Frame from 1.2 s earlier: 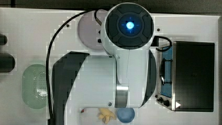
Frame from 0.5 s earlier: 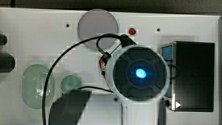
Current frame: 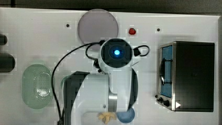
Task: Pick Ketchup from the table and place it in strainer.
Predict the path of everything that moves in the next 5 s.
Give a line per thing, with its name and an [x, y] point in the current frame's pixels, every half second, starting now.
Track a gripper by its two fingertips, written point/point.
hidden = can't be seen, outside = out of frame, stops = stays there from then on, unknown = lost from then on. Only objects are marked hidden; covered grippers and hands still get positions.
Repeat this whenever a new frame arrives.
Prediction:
red ketchup bottle: hidden [106, 73] [106, 73] [106, 73] [106, 72] [107, 71] [99, 73] [72, 79] [45, 85] [35, 88] [40, 86]
gripper: [121, 73]/[102, 67] [118, 69]/[101, 71] [117, 67]/[102, 70] [115, 73]/[101, 76] [114, 74]/[105, 75] [116, 71]/[106, 73] [113, 72]/[101, 74] [79, 75]/[65, 78] [52, 87]/[38, 88] [41, 90]/[28, 90] [46, 90]/[30, 88]

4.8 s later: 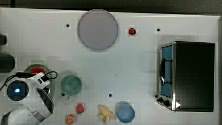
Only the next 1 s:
gripper: [43, 89]/[30, 88] [47, 89]/[31, 88] [50, 82]/[31, 79]

